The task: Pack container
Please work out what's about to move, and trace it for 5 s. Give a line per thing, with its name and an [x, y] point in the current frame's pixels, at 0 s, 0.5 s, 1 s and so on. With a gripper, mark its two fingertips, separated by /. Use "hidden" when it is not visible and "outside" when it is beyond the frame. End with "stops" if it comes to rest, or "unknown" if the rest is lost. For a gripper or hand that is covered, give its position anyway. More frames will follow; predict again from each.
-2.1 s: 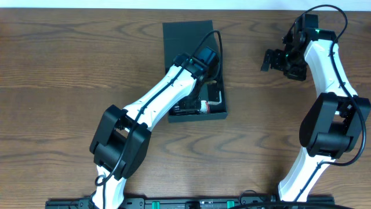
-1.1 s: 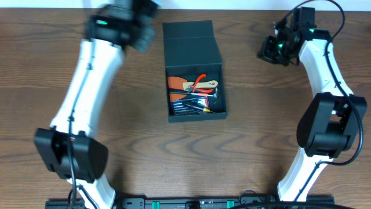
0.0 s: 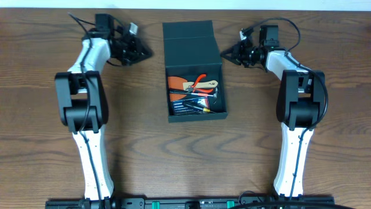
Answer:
dark box with hinged lid: [194, 72] [194, 67] [195, 65] [196, 71] [197, 78] [195, 89] stops
left gripper: [151, 56]/[152, 53] [160, 52]/[161, 49] [165, 49]/[166, 46] [162, 55]/[163, 52] [159, 62]/[160, 59] [155, 77]/[157, 74] [172, 91]/[175, 88] [164, 98]/[168, 95] [157, 105]/[161, 102] [134, 115]/[146, 112] [52, 135]/[97, 135]
right gripper: [221, 54]/[223, 57] [221, 50]/[223, 54] [223, 47]/[224, 52] [229, 48]/[230, 53] [235, 51]/[236, 56] [240, 63]/[242, 71] [235, 82]/[238, 91] [235, 87]/[238, 96] [235, 92]/[238, 101] [244, 101]/[251, 108] [291, 123]/[316, 125]

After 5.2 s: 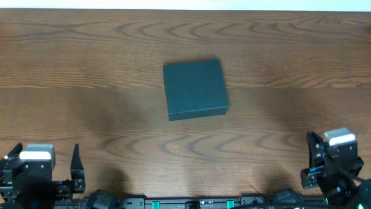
left gripper: [19, 143]/[77, 144] [19, 152]/[75, 153] [19, 152]/[75, 153] [19, 152]/[75, 153] [19, 152]/[75, 153] [19, 152]/[75, 153] [19, 152]/[75, 153] [19, 152]/[75, 152] [19, 151]/[75, 149] [19, 151]/[75, 147] [31, 147]/[83, 142]
right gripper: [310, 132]/[342, 132] [287, 141]/[333, 131] [285, 153]/[328, 142] [281, 139]/[324, 131] [272, 126]/[313, 120] [255, 122]/[288, 116] [252, 124]/[284, 118] stops

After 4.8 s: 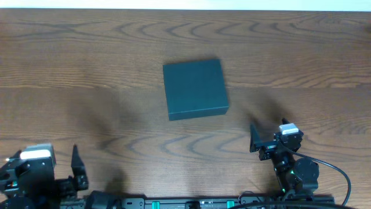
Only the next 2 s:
left gripper: [19, 150]/[75, 145] [49, 141]/[96, 138] [79, 132]/[116, 130] [85, 130]/[120, 129] [85, 130]/[120, 129]

